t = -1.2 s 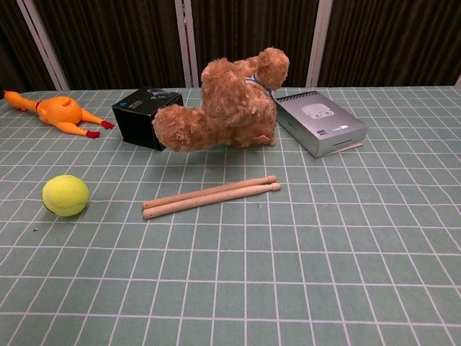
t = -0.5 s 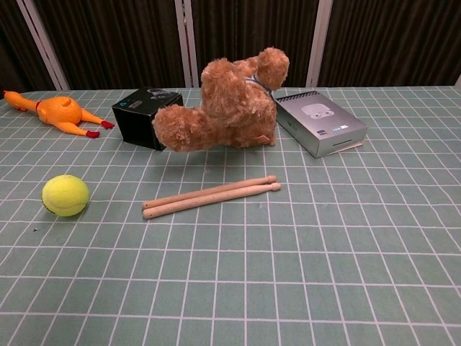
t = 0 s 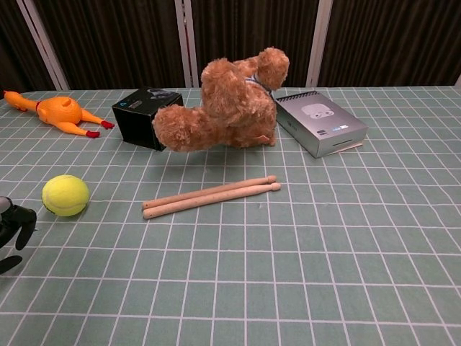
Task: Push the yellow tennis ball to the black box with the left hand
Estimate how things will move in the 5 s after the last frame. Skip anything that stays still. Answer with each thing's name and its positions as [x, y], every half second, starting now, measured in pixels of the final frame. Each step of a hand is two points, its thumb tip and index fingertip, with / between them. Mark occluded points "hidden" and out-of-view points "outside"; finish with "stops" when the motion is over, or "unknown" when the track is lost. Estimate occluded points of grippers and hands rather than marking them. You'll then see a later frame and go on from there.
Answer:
yellow tennis ball: [66, 195] [66, 195] [72, 188] [82, 175] [96, 163] [112, 151] [128, 140] [143, 131] [153, 124] [158, 120] [158, 120]
left robot hand: [20, 259]/[19, 248] [37, 249]/[34, 240] [53, 237]/[53, 227] [62, 221]/[66, 210] [71, 206]/[75, 197] [84, 190]/[89, 181] [101, 178]/[109, 167] [119, 169]/[125, 149] [122, 170]/[131, 131] [102, 175]/[116, 114] [33, 172]/[49, 94]

